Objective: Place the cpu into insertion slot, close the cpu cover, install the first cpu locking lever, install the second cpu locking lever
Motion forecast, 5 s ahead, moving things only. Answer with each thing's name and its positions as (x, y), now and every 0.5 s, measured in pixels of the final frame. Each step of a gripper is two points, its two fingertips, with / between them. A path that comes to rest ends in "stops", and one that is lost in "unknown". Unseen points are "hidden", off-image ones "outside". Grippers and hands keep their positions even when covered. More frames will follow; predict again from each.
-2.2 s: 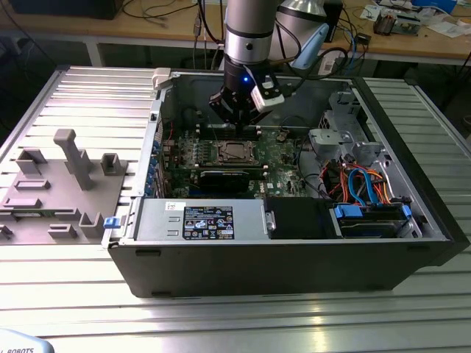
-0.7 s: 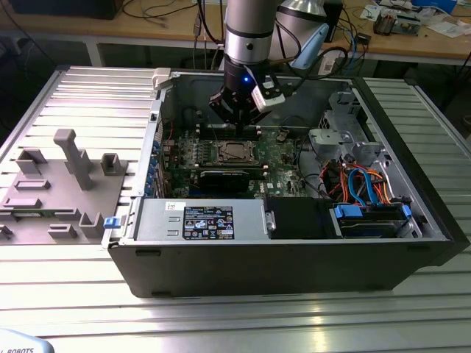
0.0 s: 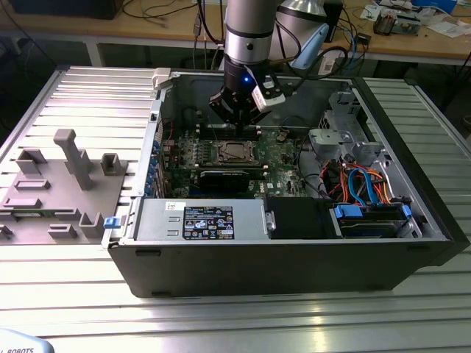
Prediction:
gripper: (239, 137)/(238, 137) (239, 137)/(238, 137) (239, 137)/(238, 137) (239, 137)/(238, 137) (239, 137)/(238, 137) (239, 137)/(238, 137) (238, 137)/(238, 137) (234, 137)/(234, 137) (232, 137)/(232, 137) (230, 136)/(229, 136) (228, 136)/(228, 136)

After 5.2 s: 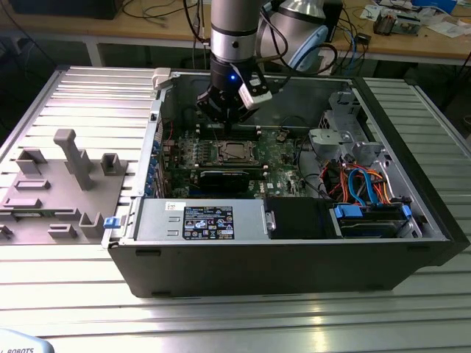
gripper: (227, 136)/(227, 135) (226, 134)/(226, 134) (223, 128)/(223, 128) (217, 126)/(217, 126) (217, 123)/(217, 123) (213, 117)/(213, 117) (206, 117)/(206, 117) (203, 118)/(203, 118) (204, 121)/(203, 121) (208, 121)/(207, 121) (209, 121)/(208, 121)

